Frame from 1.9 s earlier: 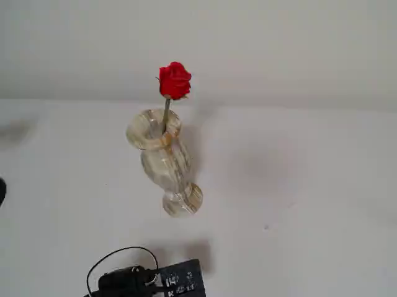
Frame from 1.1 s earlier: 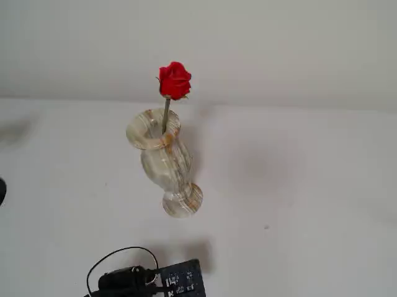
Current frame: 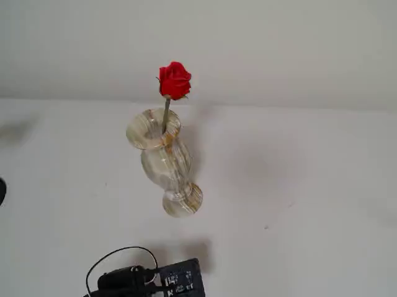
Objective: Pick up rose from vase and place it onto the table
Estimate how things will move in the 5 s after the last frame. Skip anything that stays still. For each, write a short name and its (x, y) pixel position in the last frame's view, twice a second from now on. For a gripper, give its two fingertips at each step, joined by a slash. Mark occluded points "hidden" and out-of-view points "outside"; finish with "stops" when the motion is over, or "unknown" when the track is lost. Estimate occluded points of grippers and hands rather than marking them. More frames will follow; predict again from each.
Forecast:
red rose with green stem: (169, 110) (169, 110) (169, 110) (169, 110) (171, 115) (172, 99) (230, 83) (259, 168) (243, 230) (244, 234) (246, 238)
black robot gripper: (141, 272)/(135, 271) (125, 272)/(118, 269) (152, 214)/(115, 212) (165, 131)/(125, 126) (189, 112)/(158, 106) (190, 79)/(172, 76) (232, 23)/(216, 22) (295, 116)/(278, 113) (259, 205)/(247, 202) (261, 212)/(248, 208) (264, 218)/(249, 214)

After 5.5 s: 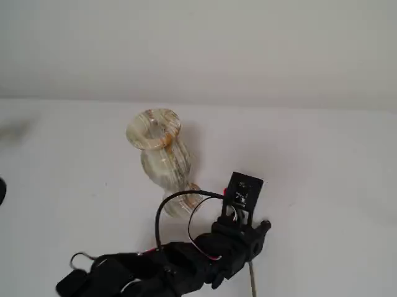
red rose with green stem: (247, 241) (259, 236) (267, 233) stops
black robot gripper: (267, 224)/(251, 220) (273, 212)/(248, 209) (275, 203)/(246, 201) (278, 189)/(245, 183) (238, 188)/(207, 174) (184, 218)/(166, 217) (171, 252)/(162, 252) (171, 264)/(164, 264) stops

